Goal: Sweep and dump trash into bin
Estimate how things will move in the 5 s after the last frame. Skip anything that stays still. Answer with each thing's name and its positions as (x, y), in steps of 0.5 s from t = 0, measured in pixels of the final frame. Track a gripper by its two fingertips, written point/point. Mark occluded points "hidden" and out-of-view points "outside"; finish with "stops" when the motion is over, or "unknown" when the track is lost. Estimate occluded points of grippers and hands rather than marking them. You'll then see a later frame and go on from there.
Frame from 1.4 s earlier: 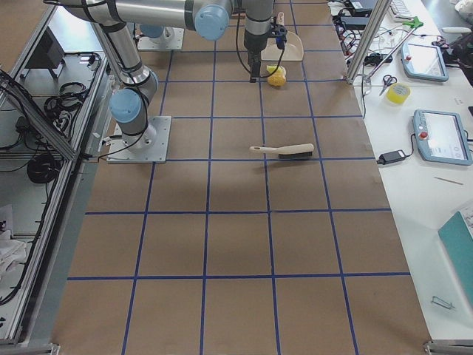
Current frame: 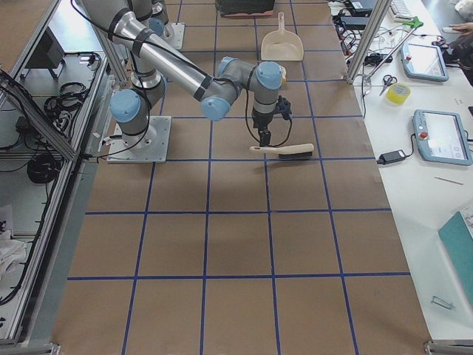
beige hand brush with black bristles: (287, 151) (287, 151) (287, 151) (287, 151) (287, 151) (286, 150) (286, 149) (287, 144) (290, 129) (284, 107) (277, 90)
robot's left gripper: outside (275, 2)/(268, 10) (283, 9)/(270, 13) (289, 18)/(274, 20) (287, 22)/(273, 23) (286, 25)/(273, 25) (284, 26)/(277, 27) stops
robot's right gripper: (256, 128)/(262, 146) (258, 137)/(264, 154) (260, 145)/(264, 162) (260, 145)/(264, 161) (260, 147)/(263, 159) (261, 146)/(264, 158) (262, 149)/(263, 155) (261, 148)/(262, 153) (265, 126)/(266, 131) (261, 95)/(261, 100) (253, 78)/(252, 83)

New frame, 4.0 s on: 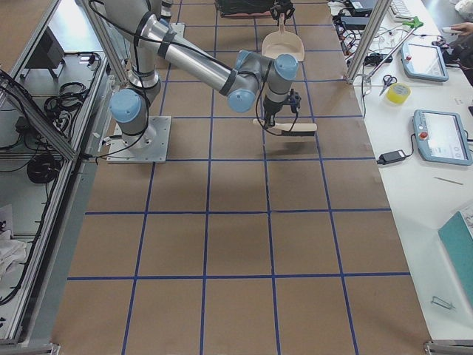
beige hand brush with black bristles: (290, 128) (284, 106) (277, 90) (269, 85) (267, 79) (270, 69) (273, 60) (273, 53) (273, 47) (276, 49) (280, 56)
yellow sponge piece: hidden hidden (275, 70) (275, 70) (275, 69) (275, 61) (276, 53) (277, 49) (278, 44) stops
orange-yellow toy food lump: hidden hidden (276, 79) (276, 79) (277, 76) (280, 66) (283, 58) (286, 54) (288, 49) (290, 47) (290, 45)
robot's right gripper: (265, 124)/(266, 129) (261, 94)/(260, 98) (252, 78)/(251, 82) (247, 73)/(246, 77) (245, 70)/(244, 73) (250, 60)/(249, 64) (252, 50)/(250, 53) (250, 39)/(248, 43) (250, 34)/(249, 37) (255, 39)/(254, 43) (259, 48)/(258, 51)

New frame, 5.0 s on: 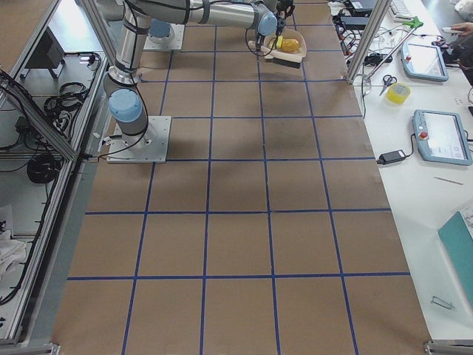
beige hand brush with black bristles: (280, 56) (283, 80) (287, 105) (289, 124) (291, 141) (291, 146) (290, 147) stops
robot's left gripper: (284, 25)/(279, 25) (281, 12)/(276, 12) outside outside outside outside outside outside outside outside (287, 5)/(281, 5)
robot's right gripper: (259, 48)/(258, 51) (262, 66)/(262, 70) (262, 95)/(262, 99) (262, 123)/(262, 127) (264, 137)/(264, 142) (266, 142)/(266, 146) (267, 143)/(267, 148) (267, 141)/(268, 149) (271, 124)/(272, 141) (261, 89)/(262, 106) (256, 66)/(257, 82)

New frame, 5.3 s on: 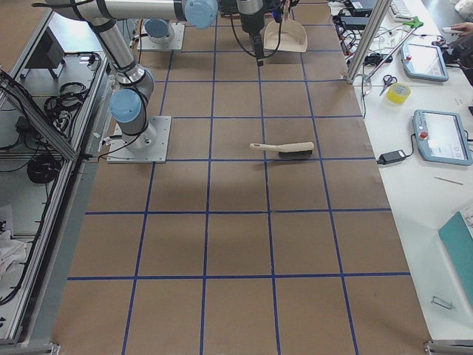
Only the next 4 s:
beige dustpan: (285, 35) (284, 40) (282, 44) stops
robot's left gripper: (288, 15)/(282, 15) (286, 25)/(281, 25) (286, 26)/(280, 25) (287, 26)/(278, 27) (288, 15)/(274, 16) outside outside outside outside
robot's right gripper: (257, 51)/(261, 65) (254, 50)/(257, 64) (249, 51)/(253, 66) (247, 52)/(250, 66) stops

